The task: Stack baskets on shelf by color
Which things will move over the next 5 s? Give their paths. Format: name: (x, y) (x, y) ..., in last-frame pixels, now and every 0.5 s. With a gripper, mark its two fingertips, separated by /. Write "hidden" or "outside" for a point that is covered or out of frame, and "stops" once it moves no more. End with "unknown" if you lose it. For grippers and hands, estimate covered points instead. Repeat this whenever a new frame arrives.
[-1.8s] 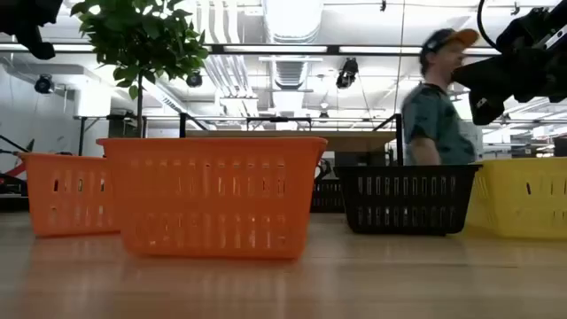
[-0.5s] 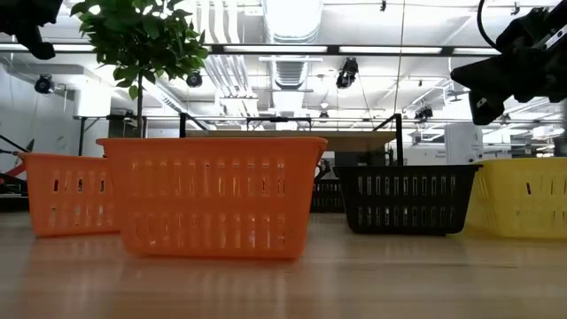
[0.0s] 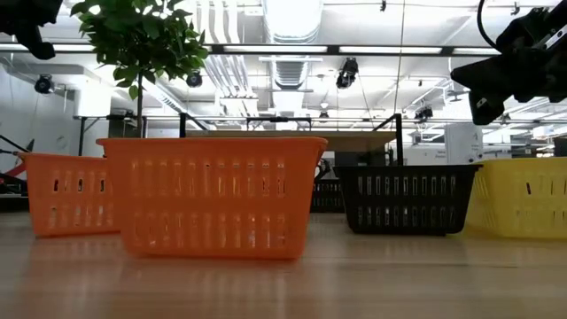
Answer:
robot's left gripper: outside outside outside outside outside outside outside outside (137, 4)/(137, 4) outside outside
robot's right gripper: (453, 91)/(453, 91) (453, 91)/(453, 91) (453, 91)/(453, 91) (453, 91)/(453, 91) (453, 91)/(453, 91) (453, 91)/(453, 91) (454, 96)/(454, 96) (452, 90)/(452, 90) (452, 89)/(452, 89) (448, 43)/(447, 43) (437, 24)/(436, 25)

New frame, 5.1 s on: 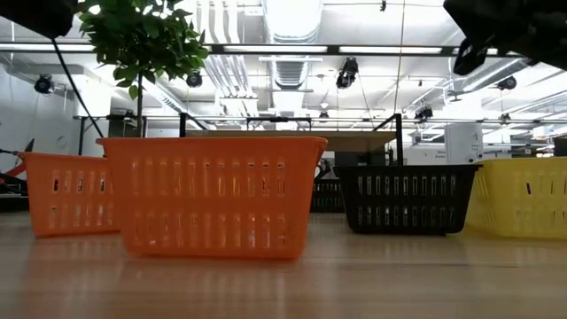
black slotted plastic basket: (335, 196) (335, 196) (335, 196) (335, 196) (335, 196) (335, 196) (335, 196) (335, 196) (339, 191) (359, 135) (369, 18)
robot's right gripper: (433, 20)/(433, 20) (400, 16)/(399, 17) (378, 69)/(378, 69) (330, 73)/(330, 73) (284, 100)/(292, 102) (274, 167)/(281, 159) (277, 186)/(286, 177) (283, 198)/(288, 191) (291, 189)/(291, 189) (312, 127)/(312, 127) outside

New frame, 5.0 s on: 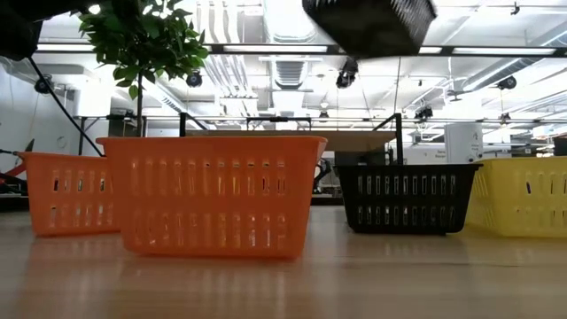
black slotted plastic basket: (369, 18) (383, 5) (347, 11) (311, 34) (308, 48) (305, 57) (297, 70) (289, 80) (284, 107) (279, 111) (277, 108)
robot's right gripper: outside outside outside (322, 27)/(322, 27) (317, 35)/(317, 35) (315, 44)/(315, 44) (303, 75)/(303, 75) (287, 67)/(287, 67) (283, 112)/(283, 112) (279, 111)/(279, 111) (274, 107)/(273, 106)

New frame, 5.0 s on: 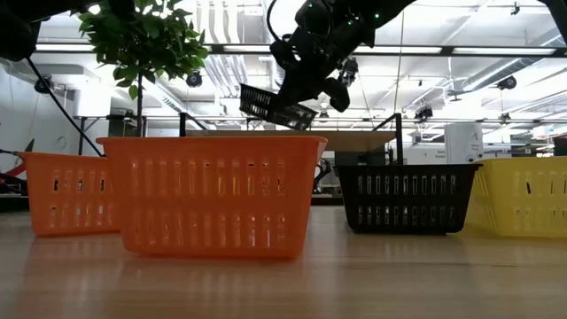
black slotted plastic basket: (277, 108) (278, 116) (278, 116) (278, 116) (271, 117) (257, 118) (253, 117) stops
robot's right gripper: (274, 107)/(273, 106) (277, 104)/(270, 97) (275, 70)/(271, 66) (316, 102)/(316, 102) (305, 120)/(305, 120) (291, 122)/(291, 122) (275, 104)/(275, 104) (278, 93)/(278, 93) (296, 111)/(296, 111) (295, 123)/(295, 123) (277, 132)/(277, 132)

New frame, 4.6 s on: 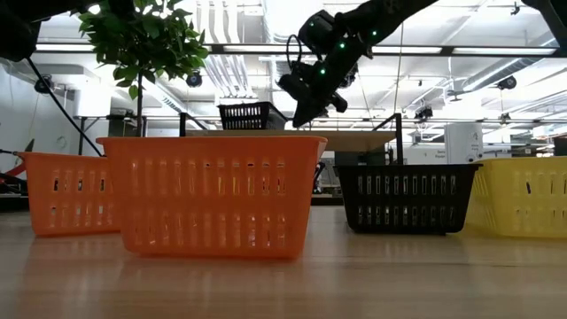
robot's right gripper: (293, 126)/(293, 126) (276, 132)/(276, 132) (277, 117)/(277, 117) (275, 117)/(275, 117) (289, 95)/(289, 95) (275, 57)/(275, 57) (275, 56)/(275, 56) (271, 48)/(271, 48) (263, 19)/(263, 19) (268, 36)/(268, 36) (245, 27)/(245, 27)

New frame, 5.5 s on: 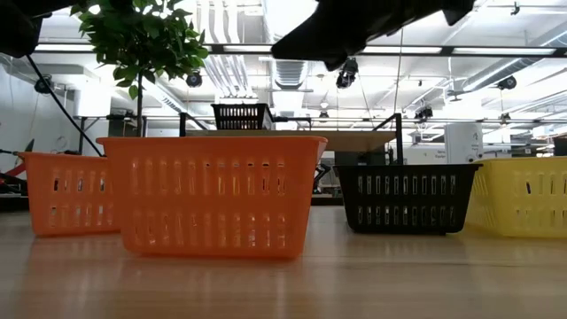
robot's right gripper: (271, 50)/(271, 50) (309, 54)/(309, 54) (311, 65)/(311, 65) (310, 76)/(310, 76) (309, 74)/(309, 78) (309, 72)/(309, 79) (303, 79)/(302, 86) (325, 73)/(324, 83) (363, 80)/(359, 92) (359, 87)/(357, 96) (357, 88)/(355, 96)

